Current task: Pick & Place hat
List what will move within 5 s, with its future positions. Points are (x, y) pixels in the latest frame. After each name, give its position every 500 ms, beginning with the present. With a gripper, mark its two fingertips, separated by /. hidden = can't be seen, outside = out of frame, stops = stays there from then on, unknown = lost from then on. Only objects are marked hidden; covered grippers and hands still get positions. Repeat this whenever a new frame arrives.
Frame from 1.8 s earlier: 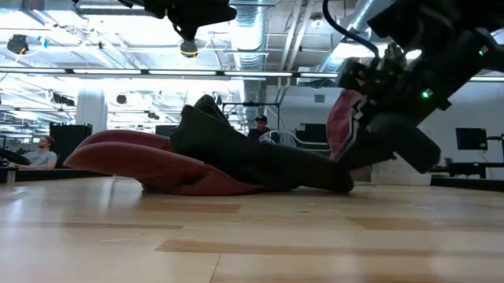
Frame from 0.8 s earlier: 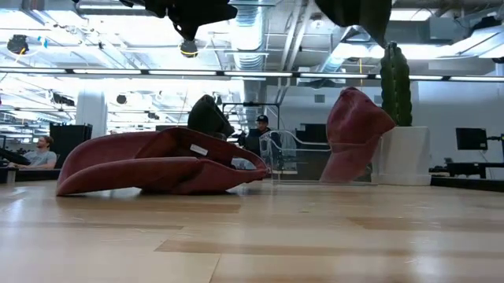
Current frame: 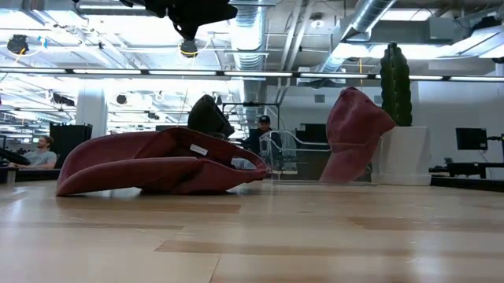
dark green baseball cap: hidden hidden hidden (308, 4) (307, 5) (305, 5) (307, 5) (312, 5) (315, 5) stops
robot's left gripper: (235, 13)/outside outside outside outside outside outside outside outside outside outside outside

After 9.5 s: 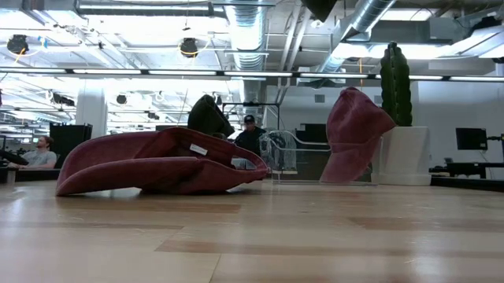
dark green baseball cap: (320, 5) (320, 5) (320, 6) (318, 6) (308, 7) (249, 10) (209, 13) (200, 20) (178, 45) (165, 73) (166, 86)
robot's left gripper: outside outside outside outside outside outside outside outside (172, 5)/(171, 6) (163, 42)/(162, 43) (166, 46)/(165, 47)

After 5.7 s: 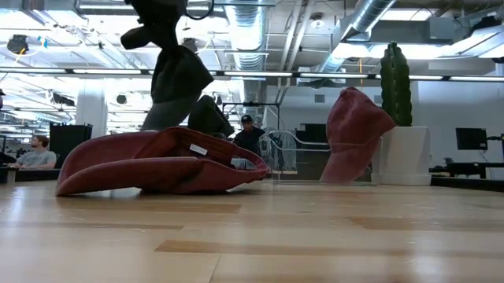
dark green baseball cap: (176, 95) (180, 103) (184, 111) (189, 118) (189, 119) (184, 127) (180, 136) stops
robot's left gripper: (179, 56)/(178, 57) (184, 51)/(182, 53) (184, 66)/(182, 68) (191, 74)/(189, 76) (191, 74)/(189, 76) (190, 74)/(185, 78) (196, 62)/(190, 70) (174, 32)/(176, 40) outside/(194, 3) outside (146, 117)/(142, 111)
robot's right gripper: outside outside outside outside/(335, 1) (326, 1)/(333, 6) (326, 1)/(333, 6) (326, 1)/(333, 6) (327, 2)/(334, 9) (331, 3)/(332, 17) (322, 29)/(324, 38) (303, 64)/(307, 67)

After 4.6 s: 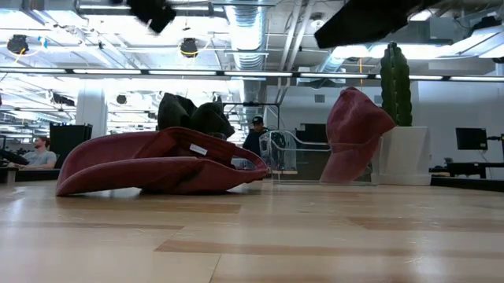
red baseball cap: (162, 162) (162, 162) (162, 162) (162, 162) (162, 162) (172, 154) (198, 134) (219, 88) (223, 57) (230, 49) (240, 53)
robot's left gripper: (173, 24)/(161, 12) (142, 122)/(139, 117) (140, 129)/(138, 126) (136, 127)/(138, 125) (131, 133)/(132, 129) (122, 154)/(122, 151) (146, 131)/(146, 131) (166, 77)/(166, 76) (168, 56)/(168, 55) (173, 42)/(172, 41) (183, 57)/(183, 56)
robot's right gripper: (317, 38)/(319, 45) (303, 62)/(307, 65) (303, 61)/(307, 64) (304, 62)/(308, 65) (305, 62)/(307, 66) (305, 62)/(307, 66) (305, 62)/(307, 66) (308, 60)/(320, 57) (326, 52)/(336, 49) (333, 49)/(334, 49) (296, 38)/(296, 38)

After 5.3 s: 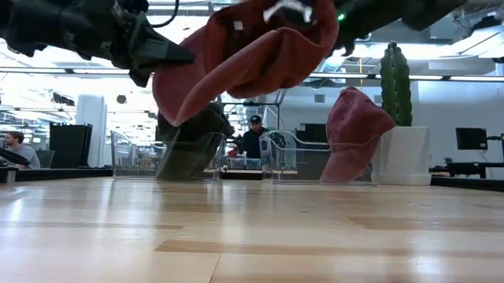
red baseball cap: (247, 55) (240, 85) (237, 86) (235, 82) (236, 82) (238, 88) (240, 93) (238, 98) (242, 78) (251, 61) (258, 51)
robot's left gripper: (193, 59)/(193, 59) (206, 75)/(206, 74) (202, 66)/(201, 65) (200, 74)/(200, 73) (200, 79)/(199, 78) (200, 81)/(199, 80) (198, 86)/(198, 86) (199, 88)/(199, 88) (207, 68)/(208, 68) (222, 32)/(222, 31) (222, 42)/(222, 41)
robot's right gripper: (281, 55)/(281, 55) (264, 85)/(264, 85) (290, 70)/(290, 70) (297, 50)/(297, 50) (289, 49)/(289, 49) (300, 48)/(300, 48) (305, 43)/(305, 43) (317, 25)/(317, 25) (323, 1)/(323, 1) (329, 2)/(329, 2) outside/(320, 3)

